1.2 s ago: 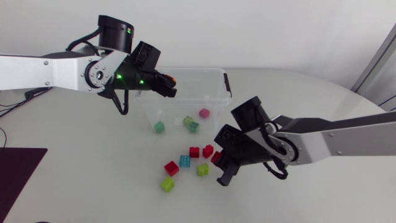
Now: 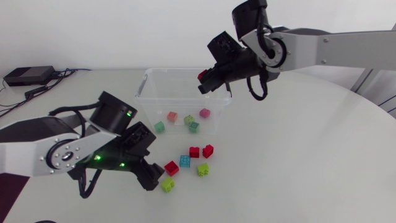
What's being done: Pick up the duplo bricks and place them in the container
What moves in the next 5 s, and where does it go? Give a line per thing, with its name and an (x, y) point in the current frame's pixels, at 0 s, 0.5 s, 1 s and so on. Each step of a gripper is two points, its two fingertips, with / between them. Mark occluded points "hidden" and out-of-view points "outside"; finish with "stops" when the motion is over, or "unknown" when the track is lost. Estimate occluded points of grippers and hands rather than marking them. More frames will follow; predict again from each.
red duplo brick: (204, 76) (196, 118) (196, 118) (196, 118) hidden hidden (196, 118) (196, 118) (193, 117) stops
lime green duplo brick: (168, 184) (169, 182) (164, 172) (154, 128) (155, 77) (164, 83) (177, 118) (186, 123) stops
lime green duplo brick: (203, 169) (203, 169) (203, 169) (203, 169) hidden (206, 169) (216, 145) (222, 106) (211, 119) (204, 128) (204, 128)
red duplo brick: (171, 168) (171, 168) (171, 168) (171, 168) (171, 168) (171, 168) (171, 168) (171, 168) (171, 168) (169, 156) (164, 126)
lime green duplo brick: (189, 121) (186, 118) (186, 118) (186, 118) (186, 118) hidden (186, 118) (186, 118) (183, 117) stops
robot's left gripper: (149, 157)/(164, 177) (159, 173)/(172, 192) (162, 184)/(166, 190) (148, 130)/(153, 135) (155, 75)/(161, 79) (162, 78)/(168, 80) (147, 75)/(167, 84) (149, 137)/(165, 156) (159, 157)/(173, 177) (168, 169)/(174, 178) (164, 159)/(170, 167)
robot's right gripper: (200, 84)/(207, 79) (200, 91)/(219, 79) (215, 149)/(236, 131) (208, 180)/(227, 164) (198, 176)/(217, 163) (198, 173)/(209, 166) (216, 151)/(225, 147) (215, 95)/(225, 92) (196, 82)/(208, 79) (208, 84)/(235, 76) (214, 142)/(235, 126)

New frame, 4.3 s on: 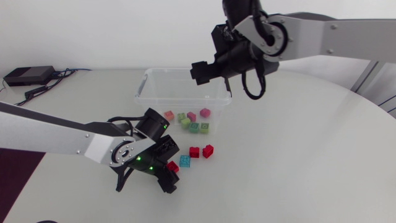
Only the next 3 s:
red duplo brick: (191, 116) (191, 116) (191, 116) (191, 116) (191, 116) (195, 117) (201, 118)
red duplo brick: (171, 168) (166, 138) (160, 108) (162, 82) (172, 89) (172, 118) (166, 122)
red duplo brick: (208, 151) (208, 151) (208, 151) (208, 151) (211, 145) (220, 116) (226, 84)
robot's left gripper: (165, 166)/(176, 183) (168, 166)/(173, 174) (156, 126)/(162, 133) (158, 75)/(167, 81) (169, 79)/(177, 83) (157, 76)/(177, 86) (161, 132)/(178, 150)
robot's right gripper: (195, 81)/(219, 75) (216, 125)/(239, 111) (208, 161)/(225, 145) (203, 160)/(217, 146) (205, 158)/(212, 151) (222, 122)/(229, 117) (213, 82)/(221, 78)

